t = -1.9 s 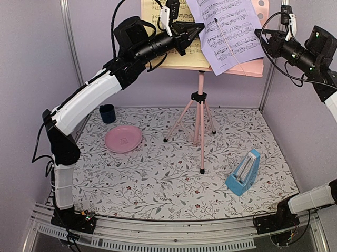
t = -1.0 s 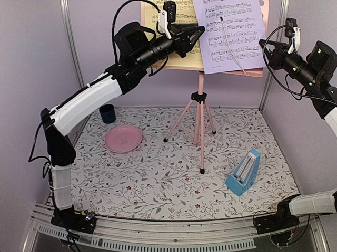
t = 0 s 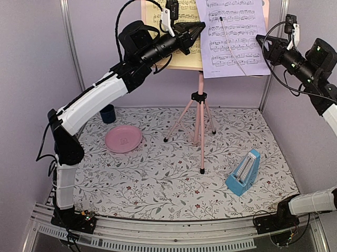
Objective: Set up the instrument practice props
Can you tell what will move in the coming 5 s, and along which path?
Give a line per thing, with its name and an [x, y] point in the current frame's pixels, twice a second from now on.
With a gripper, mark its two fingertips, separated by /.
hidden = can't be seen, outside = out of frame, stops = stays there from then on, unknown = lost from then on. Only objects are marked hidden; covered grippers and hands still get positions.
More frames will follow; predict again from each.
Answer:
robot's left gripper: [203, 25]/[203, 25] [204, 26]/[204, 26] [200, 27]/[205, 30] [197, 31]/[206, 35] [194, 22]/[205, 26] [192, 30]/[203, 35] [180, 22]/[191, 25] [198, 52]/[210, 54] [200, 55]/[210, 55] [205, 57]/[212, 57] [209, 56]/[209, 56]
robot's right gripper: [257, 37]/[262, 37] [256, 32]/[256, 32] [259, 35]/[259, 35] stops

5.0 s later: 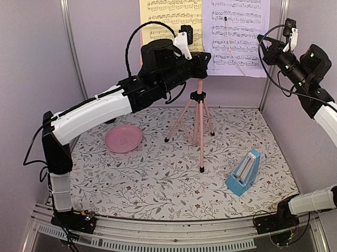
robot's left gripper: [209, 56]/[209, 56] [208, 48]/[208, 48] [207, 48]/[211, 49] [198, 54]/[215, 56] [187, 55]/[211, 57] [173, 75]/[198, 83] [165, 102]/[186, 110] [164, 115]/[183, 124] [158, 124]/[177, 131] [154, 128]/[171, 132] [152, 132]/[168, 136]
robot's right gripper: [260, 36]/[260, 36] [260, 33]/[260, 33] [258, 31]/[261, 31] [257, 29]/[270, 30] [258, 29]/[276, 31] [259, 34]/[276, 34] [262, 63]/[277, 62] [246, 111]/[260, 112] [249, 131]/[265, 136] [243, 150]/[262, 157] [238, 163]/[261, 170]

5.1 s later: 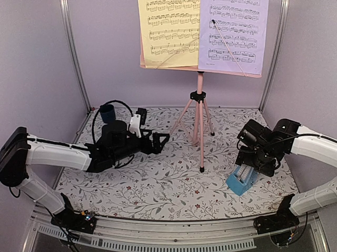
blue metronome: [243, 173] [245, 173] [243, 172] [236, 170] [223, 169] [216, 176] [210, 180] [207, 181] [205, 182] [205, 182] [199, 181]
robot's left gripper: [151, 131]/[168, 135] [149, 131]/[165, 134] [147, 129]/[163, 132] [147, 130]/[163, 132] [157, 138]/[169, 148] [174, 161]/[182, 177] [182, 178]/[187, 198] [187, 177]/[193, 196] [189, 178]/[194, 194] [190, 180]/[194, 193] [181, 179]/[188, 197]
robot's right gripper: [240, 162]/[262, 171] [242, 154]/[263, 167] [245, 155]/[261, 165] [236, 150]/[250, 155] [225, 152]/[238, 152] [218, 159]/[229, 156] [211, 164]/[221, 159] [208, 165]/[217, 160] [206, 165]/[216, 160] stops

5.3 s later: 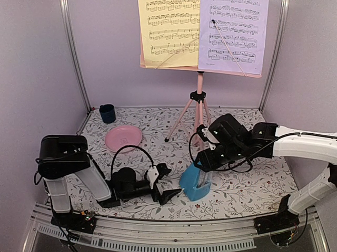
blue metronome: [196, 181] [186, 178] [184, 176] [184, 176] [183, 176] [179, 177] [173, 180] [173, 180] [173, 180] [168, 180] [169, 177]
robot's left gripper: [171, 171]/[181, 190] [162, 162]/[174, 180] [157, 161]/[169, 176] [159, 167]/[168, 175] [160, 168]/[168, 174] [155, 166]/[165, 171] [151, 167]/[165, 177] [162, 164]/[182, 174] [166, 163]/[185, 171] [163, 164]/[179, 171] [163, 160]/[177, 173]
robot's right gripper: [195, 164]/[207, 159] [175, 157]/[194, 152] [192, 137]/[211, 134] [214, 167]/[221, 165] [204, 178]/[208, 176] [192, 189]/[195, 187] [184, 194]/[187, 191] [193, 189]/[200, 183] [196, 185]/[205, 179] [193, 187]/[201, 181] [189, 189]/[192, 183]

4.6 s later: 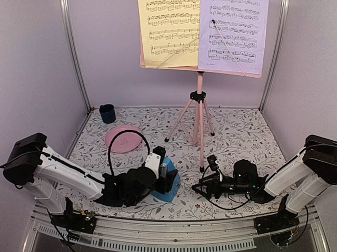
blue metronome: [166, 181] [169, 176] [171, 173] [172, 171] [173, 170] [172, 169] [172, 169] [175, 171] [179, 174] [181, 176] [182, 176]
robot's left gripper: [161, 164]/[176, 171] [165, 159]/[178, 172] [169, 156]/[182, 171] [169, 156]/[183, 172] [169, 155]/[183, 172] [169, 155]/[183, 171] [165, 157]/[179, 173] [169, 153]/[183, 168] [177, 155]/[190, 166] [182, 159]/[195, 168] [176, 156]/[194, 169]
robot's right gripper: [193, 187]/[200, 181] [189, 189]/[192, 182] [186, 186]/[189, 180] [186, 182]/[188, 178] [185, 180]/[185, 178] [185, 179]/[185, 179] [187, 177]/[187, 177] [189, 179]/[190, 175] [197, 181]/[201, 174] [198, 177]/[204, 170] [195, 164]/[202, 157]

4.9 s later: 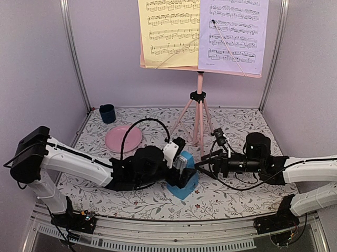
robot's left gripper: [178, 157]/[195, 170] [167, 158]/[180, 171] [176, 156]/[188, 170] [180, 153]/[189, 163] [180, 154]/[187, 162] [179, 156]/[186, 164] [180, 156]/[187, 164] [182, 156]/[189, 164] [180, 156]/[187, 164] [177, 158]/[183, 166] [180, 156]/[187, 164]
robot's right gripper: [196, 166]/[202, 159] [187, 148]/[195, 144] [186, 153]/[193, 150] [187, 153]/[193, 151] [186, 153]/[193, 150] [186, 154]/[192, 151] [186, 154]/[193, 151] [186, 156]/[192, 154] [186, 157]/[190, 155] [185, 158]/[188, 155] [188, 155]/[192, 153]

